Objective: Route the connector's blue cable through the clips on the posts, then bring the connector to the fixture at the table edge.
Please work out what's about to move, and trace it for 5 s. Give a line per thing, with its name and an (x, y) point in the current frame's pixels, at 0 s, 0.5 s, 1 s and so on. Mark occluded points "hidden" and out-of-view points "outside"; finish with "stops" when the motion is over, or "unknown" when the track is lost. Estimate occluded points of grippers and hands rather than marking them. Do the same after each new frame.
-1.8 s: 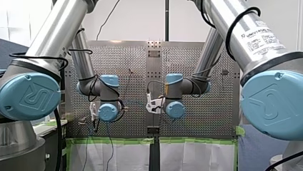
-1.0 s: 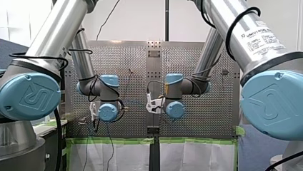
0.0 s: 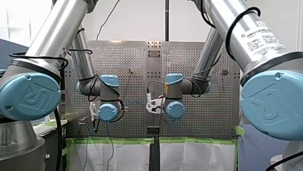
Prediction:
blue cable with connector: (108, 128) (108, 128) (108, 128) (108, 128) (108, 128) (107, 130) (107, 131) (107, 130) (108, 126) (111, 123) (116, 119)
robot's left gripper: (119, 104) (119, 104) (119, 104) (119, 104) (119, 104) (118, 109) (118, 110) (118, 106) (117, 100) (121, 94) (123, 88)
robot's right gripper: (162, 101) (162, 101) (162, 101) (162, 101) (162, 101) (163, 101) (163, 101) (168, 112) (168, 112) (163, 96) (165, 80)

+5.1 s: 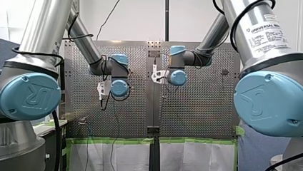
blue cable with connector: (116, 118) (115, 116) (113, 114) (113, 113) (113, 112) (113, 112) (112, 112) (110, 112) (110, 112) (112, 112) (114, 112)
robot's left gripper: (123, 87) (121, 82) (117, 78) (117, 73) (118, 73) (119, 74) (119, 72) (119, 74) (119, 74) (118, 76) (119, 79)
robot's right gripper: (166, 76) (168, 74) (165, 71) (164, 72) (165, 71) (168, 72) (170, 72) (172, 70) stops

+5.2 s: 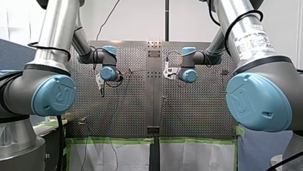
blue cable with connector: (115, 112) (123, 113) stops
robot's left gripper: (120, 77) (122, 77) (122, 74) (123, 72) (124, 71) (126, 70) (128, 70) (128, 70) (128, 72) (131, 71) (139, 76)

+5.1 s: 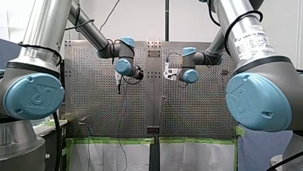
robot's left gripper: (141, 75) (146, 64) (142, 69) (139, 70) (139, 71) (139, 70) (139, 69) (138, 68) (140, 69) (141, 75) (143, 83)
robot's right gripper: (173, 73) (173, 73) (173, 74) (173, 74) (173, 74) (173, 74) (173, 74) (173, 74) (173, 75) (176, 80) (176, 85)

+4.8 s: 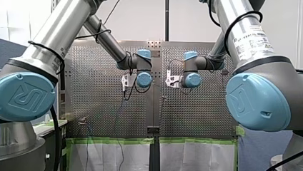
robot's left gripper: (142, 81) (144, 83) (145, 90) (147, 96) (147, 98) (147, 99) (149, 100) (151, 99) (152, 99) (152, 100) (153, 101)
robot's right gripper: (176, 83) (176, 87) (177, 93) (178, 95) (183, 99) (187, 99) (189, 100) (194, 99) stops

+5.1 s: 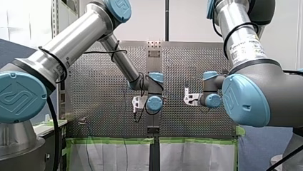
robot's left gripper: (154, 101) (156, 91) (158, 89) (159, 91) (156, 90) (151, 94) (154, 100) (156, 103) (157, 102) stops
robot's right gripper: (194, 98) (190, 98) (187, 98) (184, 98) (183, 98) (187, 99) (189, 99) (191, 98) (193, 98) stops

